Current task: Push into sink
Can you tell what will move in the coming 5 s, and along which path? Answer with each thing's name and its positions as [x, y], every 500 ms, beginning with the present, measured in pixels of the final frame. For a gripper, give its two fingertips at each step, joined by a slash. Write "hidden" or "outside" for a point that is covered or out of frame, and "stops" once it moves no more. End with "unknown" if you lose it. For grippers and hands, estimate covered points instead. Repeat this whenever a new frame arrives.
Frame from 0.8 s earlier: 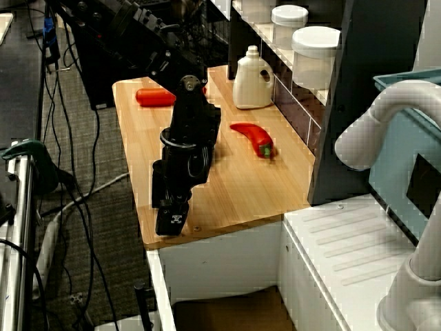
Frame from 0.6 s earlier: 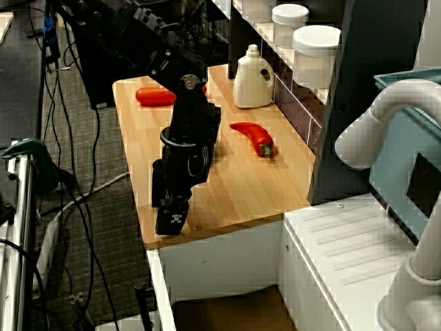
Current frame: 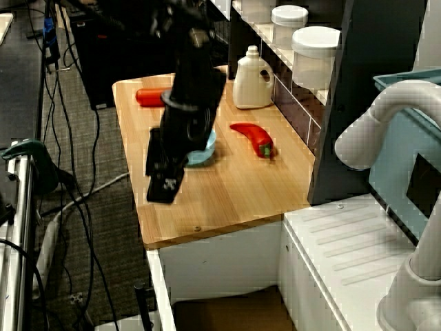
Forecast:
light blue bowl: [189, 142] [189, 142] [189, 142] [189, 142] [189, 142] [189, 142] [189, 142] [189, 144] [188, 166] [190, 235] [247, 301]
black robot gripper: [160, 201]/[154, 177] [154, 136]/[148, 116] [170, 101]/[161, 87] [182, 97]/[174, 85] [184, 103]/[181, 94] [181, 108]/[181, 101] [175, 113]/[176, 108] [177, 127]/[177, 122] [181, 148]/[178, 144] [165, 187]/[161, 181] [160, 169]/[156, 164]

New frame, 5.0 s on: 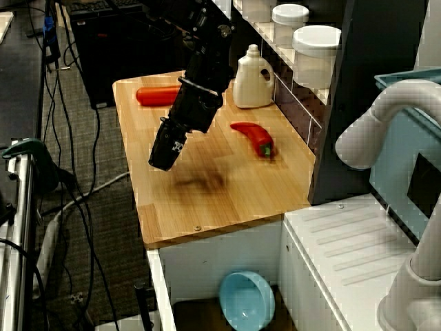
light blue bowl: [247, 301] [263, 308] stops

